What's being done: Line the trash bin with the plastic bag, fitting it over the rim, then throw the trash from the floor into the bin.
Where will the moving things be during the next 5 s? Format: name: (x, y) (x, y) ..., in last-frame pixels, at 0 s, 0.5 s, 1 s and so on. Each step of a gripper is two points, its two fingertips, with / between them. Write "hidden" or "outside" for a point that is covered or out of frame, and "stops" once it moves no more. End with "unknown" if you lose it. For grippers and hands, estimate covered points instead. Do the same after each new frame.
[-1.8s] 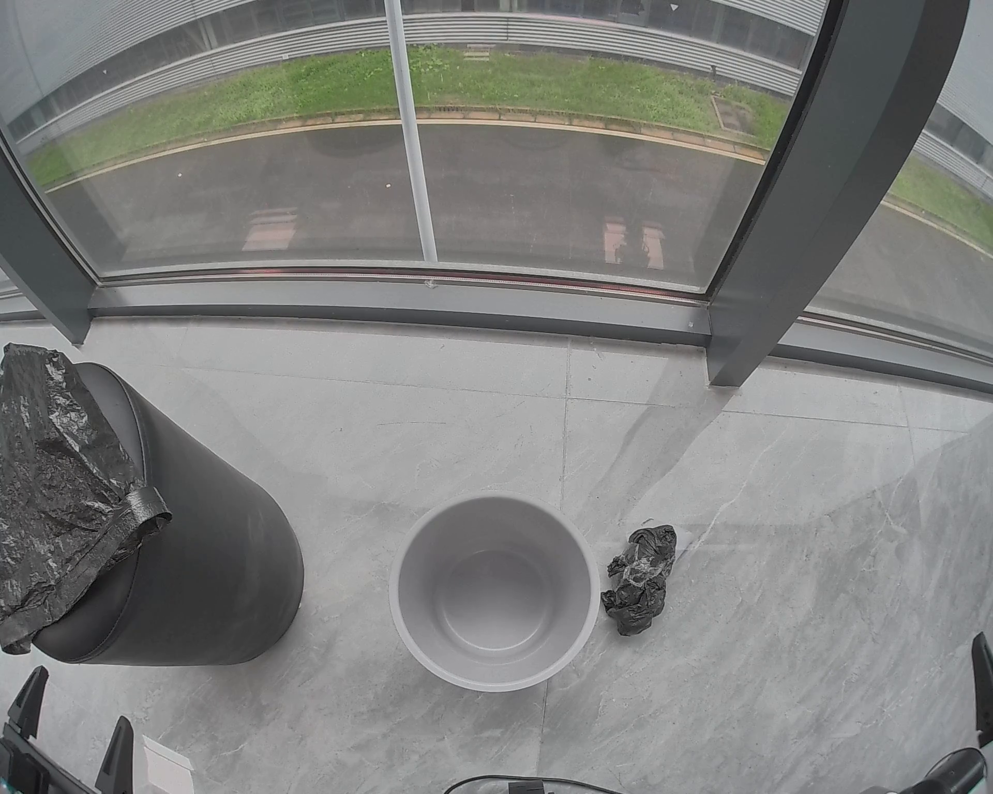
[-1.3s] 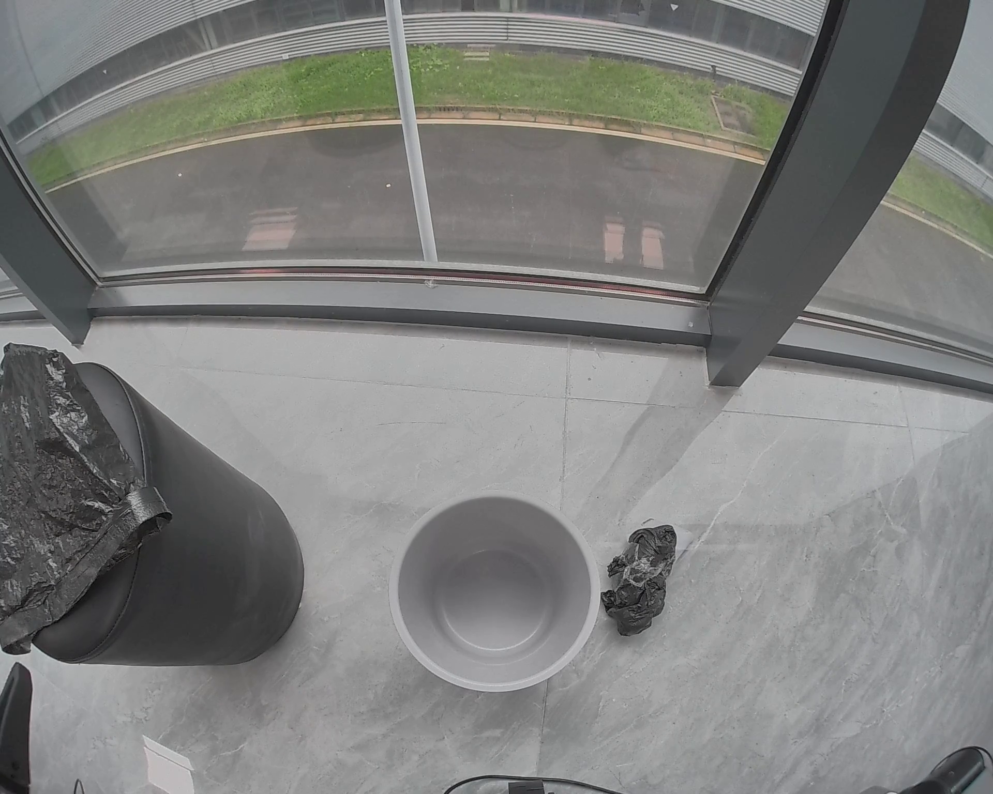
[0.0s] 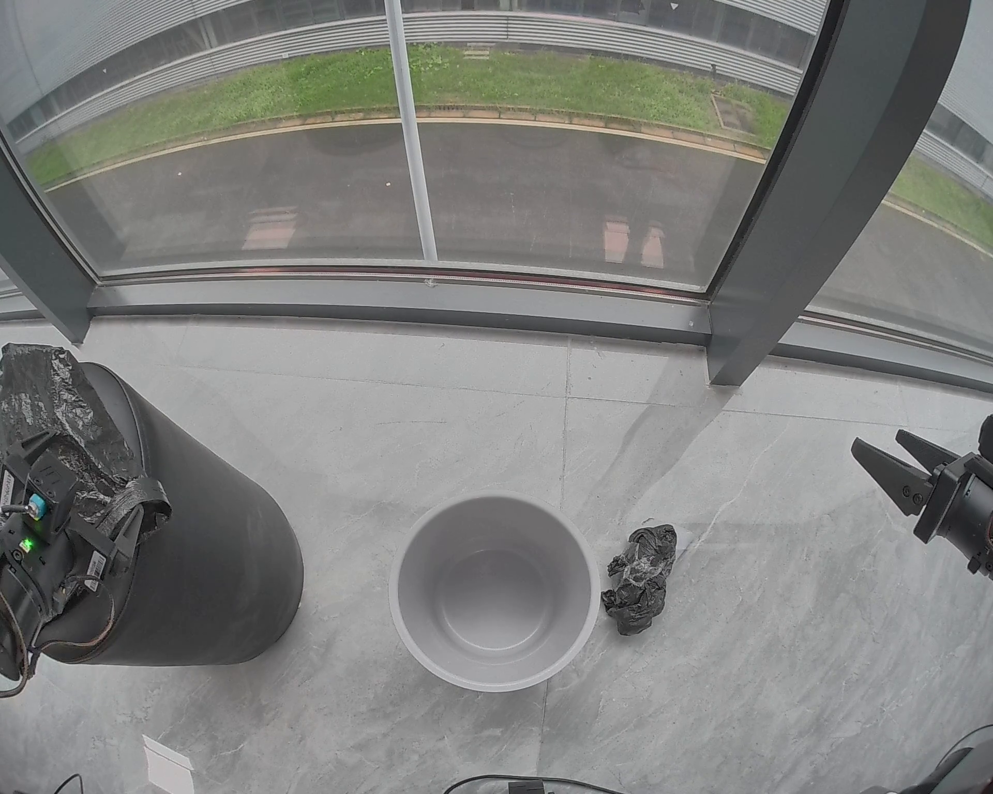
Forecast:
black plastic bag: (59, 496) (59, 494) (60, 494) (56, 489) (52, 469) (83, 444) (189, 389) (294, 309) (329, 267) (355, 258) (357, 252)
robot's left gripper: (63, 443)/(143, 513) (69, 453)/(147, 522) (70, 433)/(147, 496) (105, 460)/(113, 467) (107, 398)/(111, 399) (135, 325)/(138, 322) (269, 283)/(270, 278) (305, 149)/(306, 139) (346, 101)/(346, 90) (372, 74)/(372, 64) (371, 82)/(372, 72)
robot's right gripper: (858, 446)/(899, 438) (861, 441)/(900, 436) (862, 441)/(901, 435) (864, 439)/(903, 435) (860, 451)/(900, 445) (857, 468)/(895, 455) (832, 469)/(871, 443) (653, 487)/(736, 449) (499, 491)/(610, 447) (378, 602)/(496, 538) (380, 548)/(499, 504)

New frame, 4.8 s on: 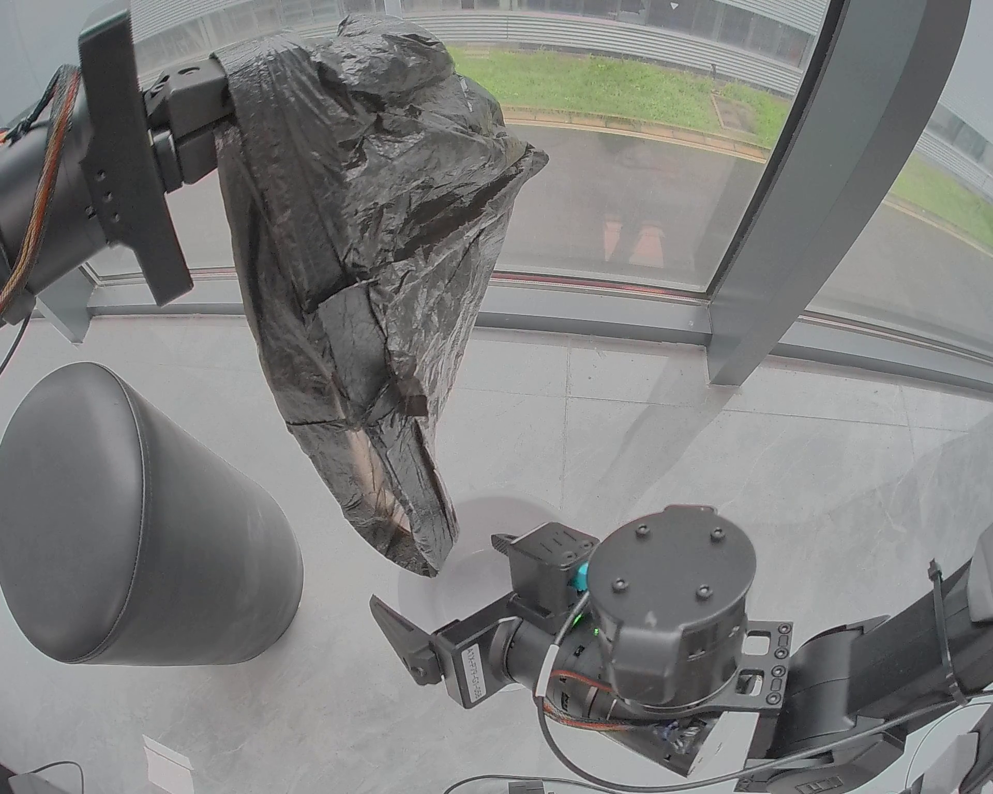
black plastic bag: (369, 261) (338, 240) (307, 230) (301, 295) (349, 403) (420, 504) (462, 601) (482, 622) (503, 643) (515, 655) (492, 634)
robot's left gripper: (378, 83)/(378, 73) (352, 80)/(352, 69) (315, 69)/(315, 58) (287, 129)/(286, 118) (286, 235)/(286, 226) (330, 405)/(330, 399) (349, 537)/(350, 532) (367, 614)/(368, 611) (407, 641)/(409, 639) (458, 630)/(460, 628) (454, 594)/(456, 591)
robot's right gripper: (378, 604)/(493, 546) (364, 509)/(480, 474) (392, 476)/(479, 451) (451, 505)/(455, 503) (520, 569)/(524, 566) (572, 605)/(575, 603) (601, 685)/(604, 683) (610, 718)/(612, 717) (624, 744)/(627, 743) (606, 692)/(609, 692) (546, 648)/(549, 648)

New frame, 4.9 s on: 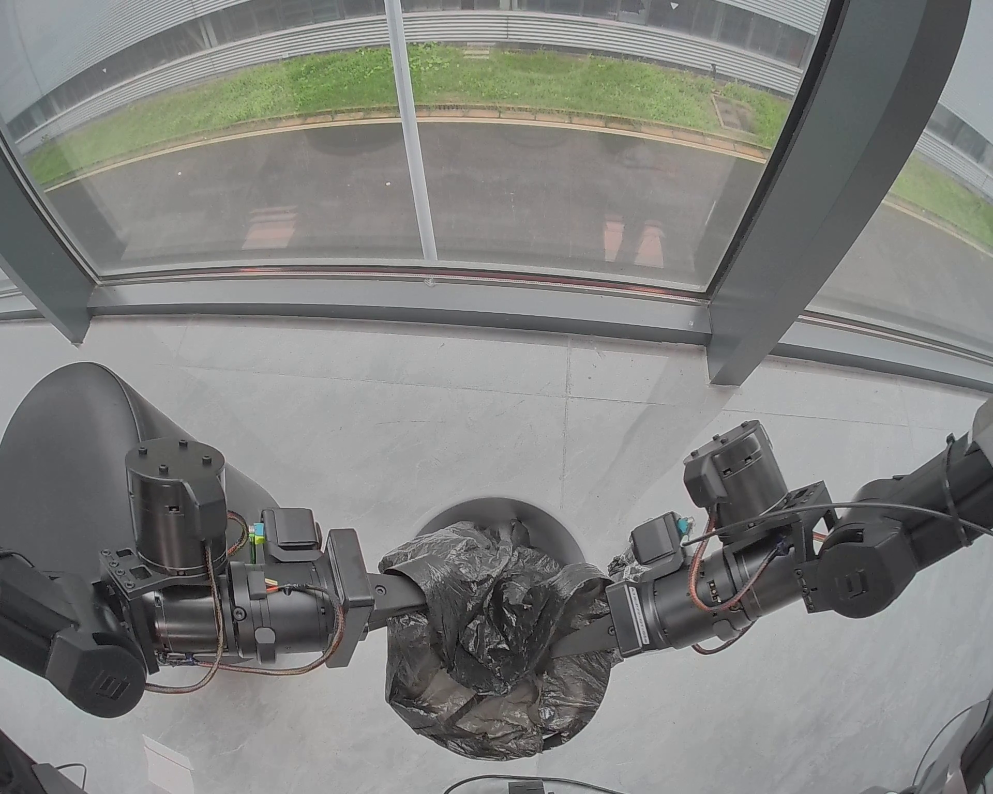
black plastic bag: (496, 639) (473, 614) (462, 587) (458, 577) (464, 599) (478, 622) (479, 619) (476, 617) stops
robot's left gripper: (460, 604)/(462, 601) (427, 555)/(428, 552) (410, 514)/(411, 511) (405, 497)/(406, 493) (409, 541)/(410, 538) (420, 577)/(421, 574) (424, 583)/(425, 581) stops
robot's right gripper: (555, 654)/(558, 653) (524, 616)/(526, 616) (508, 592)/(510, 592) (502, 574)/(505, 574) (532, 621)/(535, 621) (573, 662)/(575, 661) (553, 679)/(615, 659) (560, 659)/(631, 620) (519, 698)/(587, 627) (507, 673)/(573, 609) (506, 645)/(574, 584)

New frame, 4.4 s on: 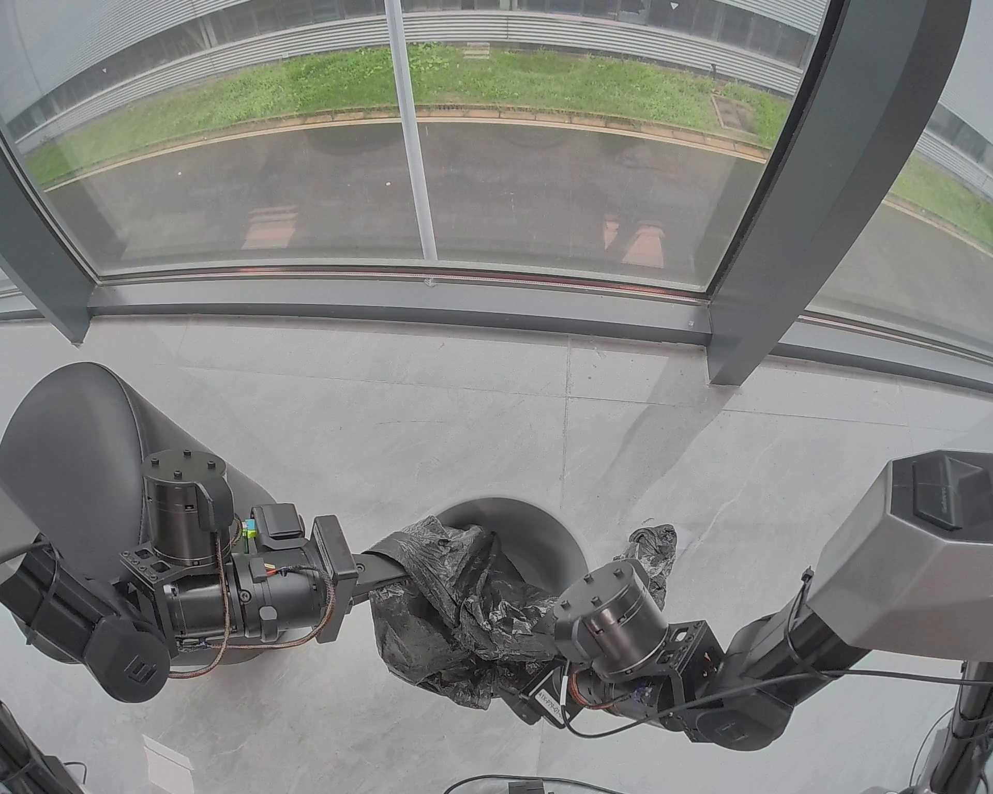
black plastic bag: (472, 617) (470, 614) (469, 611) (473, 609) (482, 608) (482, 598) (482, 588) (485, 583) stops
robot's left gripper: (427, 576)/(428, 574) (428, 578)/(430, 576) (428, 579)/(430, 576) (420, 574)/(422, 572) (416, 583)/(419, 582) (405, 561)/(408, 561) (385, 540)/(388, 540) (395, 528)/(398, 527) (392, 516)/(394, 515) (366, 516)/(419, 506) (346, 516)/(405, 503)
robot's right gripper: (504, 687)/(569, 621) (507, 652)/(573, 591) (497, 590)/(574, 536) (518, 578)/(596, 527) (544, 558)/(621, 512) (558, 521)/(636, 483) (561, 497)/(637, 463) (562, 492)/(636, 461) stops

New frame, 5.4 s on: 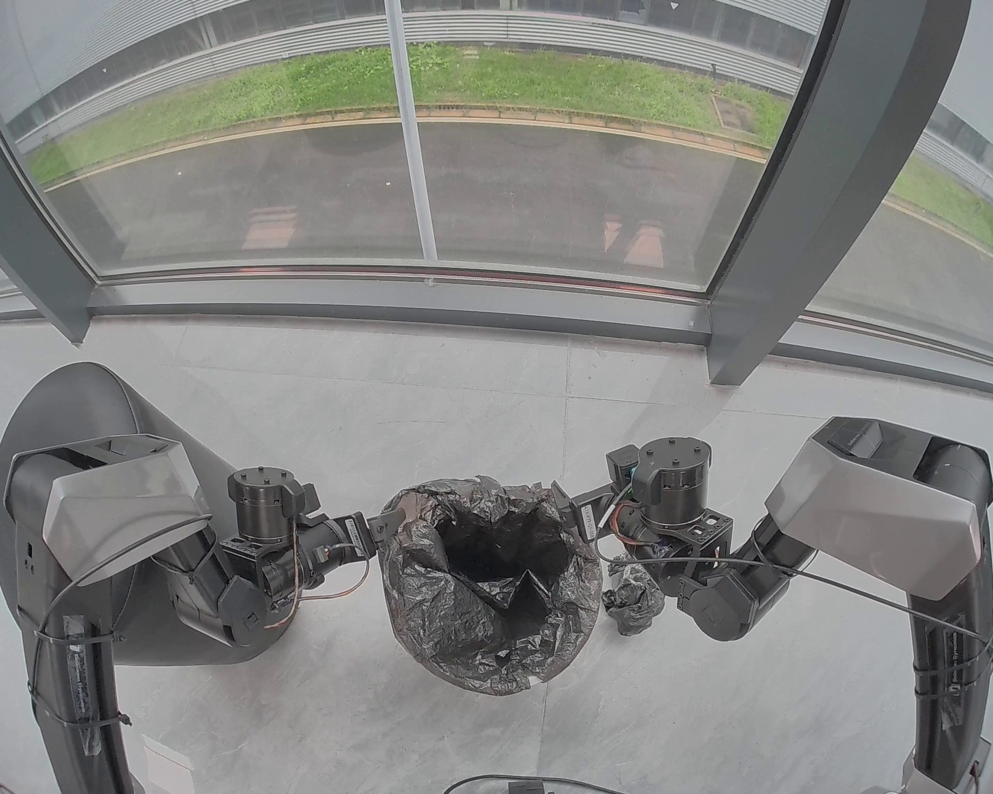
robot's left gripper: (346, 532)/(403, 521) (348, 558)/(405, 547) (326, 552)/(381, 540) (335, 497)/(400, 488) (472, 584)/(553, 605) (499, 626)/(575, 649) (482, 613)/(553, 639) (463, 610)/(534, 639) (461, 593)/(537, 618) (452, 543)/(543, 562) (328, 464)/(401, 459)
robot's right gripper: (559, 487)/(633, 458) (564, 485)/(638, 457) (564, 477)/(639, 450) (567, 439)/(647, 434) (585, 403)/(664, 412) (591, 395)/(669, 406) (592, 396)/(669, 406) (592, 399)/(669, 409) (591, 402)/(668, 412) (589, 428)/(663, 434) (624, 494)/(692, 496)

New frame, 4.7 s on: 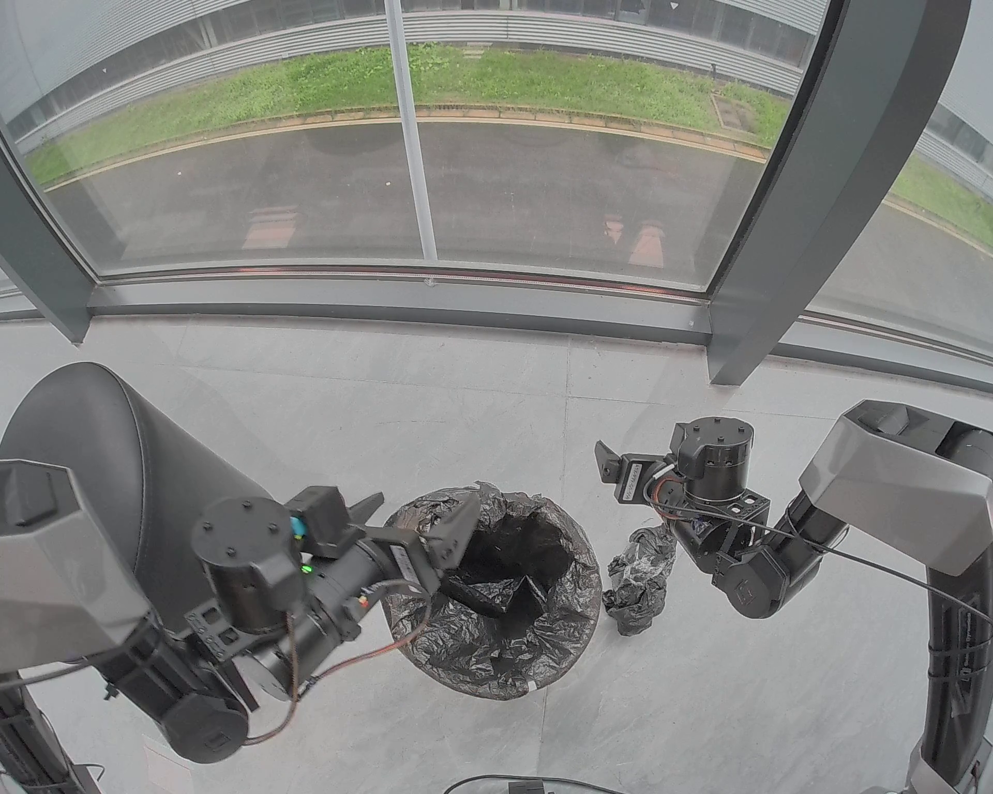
crumpled black trash bundle: (639, 578) (639, 578) (639, 578) (639, 578) (639, 578) (639, 578) (637, 577) (636, 557) (635, 430) (526, 344) (513, 417)
robot's left gripper: (389, 506)/(477, 510) (298, 449)/(361, 438) (261, 439)/(317, 422) (266, 450)/(321, 433) (269, 456)/(325, 440) (272, 460)/(327, 443) (273, 462)/(329, 446) (272, 461)/(328, 445) (270, 458)/(325, 442) stops
robot's right gripper: (602, 449)/(673, 454) (623, 509)/(692, 507) (597, 502)/(664, 499) (607, 513)/(670, 511) (610, 528)/(673, 524) (617, 554)/(677, 547) (643, 566)/(652, 565) (648, 546)/(652, 546) (654, 413)/(660, 413) (547, 321)/(555, 320) (499, 388)/(508, 385)

